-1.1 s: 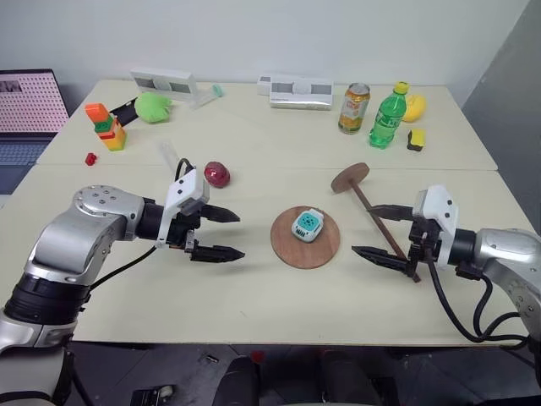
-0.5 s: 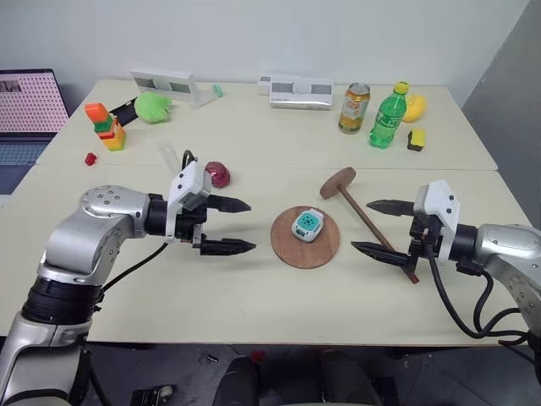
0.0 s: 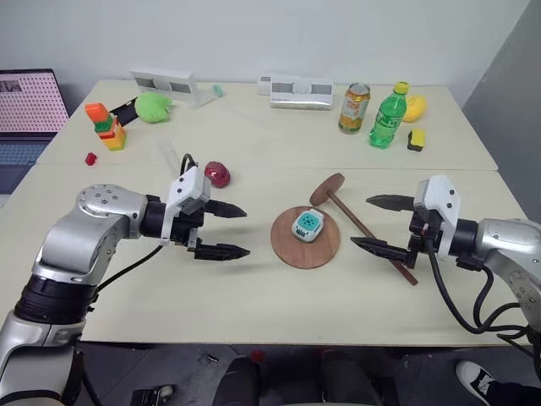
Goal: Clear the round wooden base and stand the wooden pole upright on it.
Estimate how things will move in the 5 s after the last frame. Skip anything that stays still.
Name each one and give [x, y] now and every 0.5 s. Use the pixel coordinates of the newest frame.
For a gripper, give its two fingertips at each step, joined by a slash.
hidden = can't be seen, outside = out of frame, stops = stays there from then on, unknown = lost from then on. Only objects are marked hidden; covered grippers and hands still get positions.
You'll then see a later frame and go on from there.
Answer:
teal and white gadget: [308, 225] [307, 225] [306, 226] [323, 213] [409, 176] [411, 181] hidden [411, 184] stops
wooden pole with round top: [353, 217] [353, 216] [353, 216] [352, 215] [344, 213] [345, 213] [347, 214] [347, 214] [326, 180] [304, 146] [286, 124]
left gripper: [247, 215]/[250, 253] [250, 221]/[252, 259] [254, 225]/[254, 264] [256, 227]/[255, 267] [255, 223]/[256, 263] [255, 223]/[256, 262] [256, 219]/[257, 259] [259, 220]/[259, 260] [260, 215]/[260, 254] [261, 210]/[262, 248] [262, 207]/[264, 245]
right gripper: [366, 200]/[350, 239] [344, 205]/[331, 240] [318, 210]/[306, 241] [318, 199]/[307, 226] [406, 164]/[394, 178] [403, 171]/[384, 188] [374, 198]/[356, 219] [360, 226]/[353, 234] [337, 207]/[330, 215] [314, 188]/[306, 195] [295, 177]/[287, 183]

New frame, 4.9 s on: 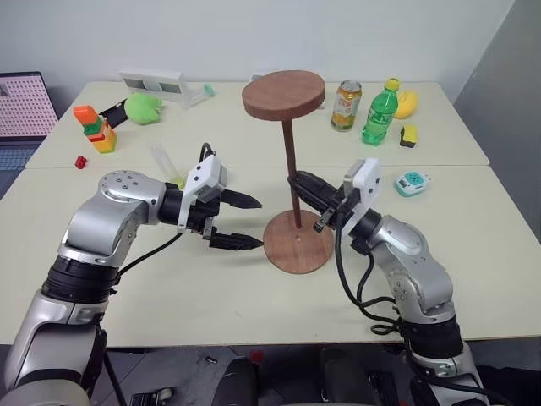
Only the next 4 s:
wooden pole with round top: [287, 118] [283, 148] [279, 146] [276, 145] [281, 147] [286, 148] [295, 154] [299, 157] [302, 159]
right gripper: [295, 173]/[287, 179] [294, 193]/[287, 199] [292, 191]/[285, 198] [290, 189]/[283, 196] [292, 191]/[285, 197] [294, 193]/[287, 199] [301, 200]/[290, 210] [306, 206]/[291, 222] [314, 207]/[292, 231]

